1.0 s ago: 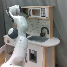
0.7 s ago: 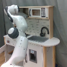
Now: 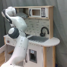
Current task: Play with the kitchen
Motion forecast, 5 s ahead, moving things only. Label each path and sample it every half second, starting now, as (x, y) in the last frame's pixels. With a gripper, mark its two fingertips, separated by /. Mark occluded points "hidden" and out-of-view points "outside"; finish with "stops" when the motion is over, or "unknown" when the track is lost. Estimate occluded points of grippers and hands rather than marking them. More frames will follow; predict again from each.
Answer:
gripper: (16, 29)/(16, 29) (16, 30)/(16, 30) (16, 31)/(16, 31) (17, 32)/(17, 32) (18, 32)/(18, 32) (19, 33)/(19, 33) (19, 34)/(19, 34) (20, 34)/(20, 34) (20, 35)/(20, 35) (21, 35)/(21, 35) (21, 36)/(21, 36)

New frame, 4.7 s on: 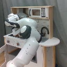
gripper: (21, 36)/(21, 36) (22, 36)/(22, 36) (23, 36)/(23, 36) (25, 36)/(25, 36) (29, 35)/(29, 35) (31, 37)/(31, 37) (34, 38)/(34, 38) (34, 39)/(34, 39) (34, 39)/(34, 39) (34, 39)/(34, 39) (34, 38)/(34, 38)

